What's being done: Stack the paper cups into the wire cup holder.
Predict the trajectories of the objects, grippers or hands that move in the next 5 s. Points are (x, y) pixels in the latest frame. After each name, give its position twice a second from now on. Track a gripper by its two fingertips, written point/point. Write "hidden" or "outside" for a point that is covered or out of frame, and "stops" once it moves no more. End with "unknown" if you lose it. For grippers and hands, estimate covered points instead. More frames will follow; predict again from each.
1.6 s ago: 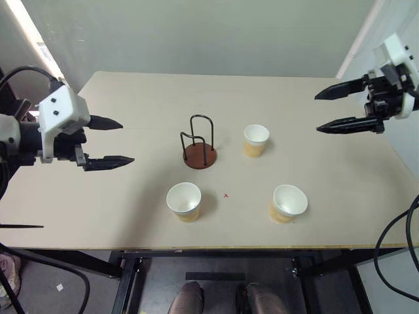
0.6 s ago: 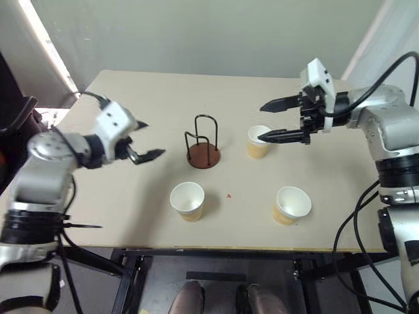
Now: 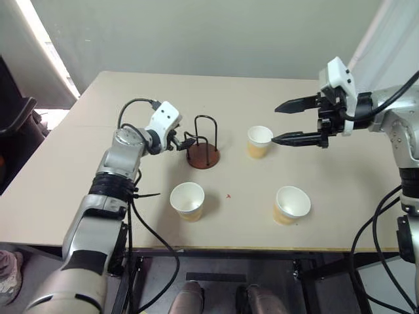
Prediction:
wire cup holder with wooden base: (202, 145) (220, 156) (238, 167) (242, 186) (237, 190) (237, 190) (234, 190) (232, 190) stops
tan paper cup: (291, 205) (293, 206) (294, 206) (294, 206) (297, 207) (296, 207) (293, 206) (291, 205) (272, 177) (248, 143) (234, 146)
left gripper: (180, 125)/(196, 140) (205, 136)/(214, 145) (230, 148)/(231, 150) (238, 164)/(239, 169) (232, 164)/(233, 180) (222, 157)/(222, 185) (204, 156)/(205, 186) (186, 154)/(188, 188) (181, 149)/(186, 183) (178, 147)/(184, 179) (176, 155)/(182, 188)
right gripper: (274, 111)/(271, 140) (278, 115)/(276, 145) (282, 119)/(280, 149) (289, 145)/(292, 175) (291, 148)/(294, 179) (293, 157)/(296, 187) (287, 180)/(291, 211) (282, 203)/(285, 235) (267, 179)/(264, 202) (250, 146)/(243, 163) (237, 151)/(231, 164)

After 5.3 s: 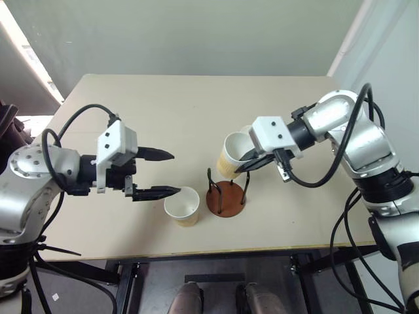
tan paper cup: (236, 155) (224, 183) (221, 188) stops
tan paper cup: (251, 141) (251, 141) (251, 141) (252, 140) (252, 140) (255, 139) (254, 99) (238, 141) (232, 159) (225, 174) (222, 181)
left gripper: (175, 157)/(181, 190) (173, 146)/(182, 178) (183, 128)/(197, 152) (196, 123)/(210, 145) (194, 127)/(209, 150) (192, 126)/(206, 149) (181, 143)/(189, 171) (182, 152)/(188, 182) (180, 156)/(186, 187) (177, 156)/(184, 186) (178, 162)/(183, 189)
right gripper: (239, 160)/(234, 172) (228, 157)/(237, 185) (250, 118)/(247, 145) (251, 118)/(245, 143) (249, 135)/(245, 153) (251, 139)/(247, 147) (261, 107)/(251, 115) (246, 143)/(236, 155) (240, 159)/(229, 173) (230, 164)/(230, 185) (223, 152)/(232, 185)

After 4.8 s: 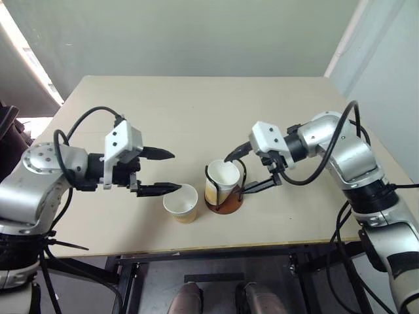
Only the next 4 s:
tan paper cup: (181, 203) (180, 204) (179, 203) (177, 198) (205, 149) (221, 158) (222, 166) (222, 173) (226, 179)
left gripper: (175, 156)/(182, 186) (182, 169)/(184, 192) (186, 180)/(185, 195) (183, 178)/(185, 183) (209, 125)/(212, 133) (227, 133)/(230, 142) (212, 136)/(213, 150) (190, 134)/(190, 157) (153, 143)/(153, 171)
right gripper: (224, 161)/(234, 192) (221, 138)/(228, 175) (220, 120)/(225, 162) (232, 122)/(236, 163) (276, 127)/(281, 164) (283, 130)/(285, 166) (284, 133)/(286, 167) (284, 135)/(288, 168) (293, 135)/(295, 165)

